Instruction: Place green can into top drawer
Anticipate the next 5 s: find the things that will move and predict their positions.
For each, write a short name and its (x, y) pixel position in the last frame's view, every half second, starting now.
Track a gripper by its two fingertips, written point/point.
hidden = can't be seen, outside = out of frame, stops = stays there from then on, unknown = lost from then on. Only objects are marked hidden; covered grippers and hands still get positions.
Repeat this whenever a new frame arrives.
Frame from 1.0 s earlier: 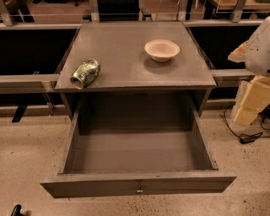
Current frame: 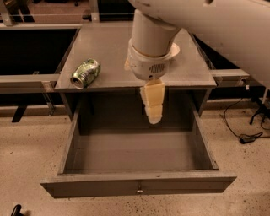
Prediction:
green can: (86, 74) (86, 74) (86, 74) (86, 74) (86, 74) (86, 74) (85, 75) (96, 73) (112, 71) (136, 82) (147, 92)
robot gripper with yellow fingers: (154, 121)/(127, 67) (147, 103)/(112, 58) (139, 85)/(98, 48) (128, 72)/(83, 43) (112, 70)/(66, 48) (101, 77)/(66, 60) (93, 80)/(75, 70) (102, 80)/(89, 68) (116, 79)/(108, 67) (137, 91)/(135, 77) (146, 101)/(147, 87)

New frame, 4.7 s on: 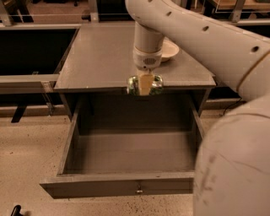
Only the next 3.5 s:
green can: (145, 85) (148, 95) (152, 105) (154, 118) (149, 131) (145, 138) stops
robot gripper with yellow fingers: (144, 94)/(145, 80) (147, 104)/(148, 90) (149, 114)/(152, 100) (150, 126)/(154, 113) (146, 138)/(150, 126) (143, 145)/(147, 133) stops

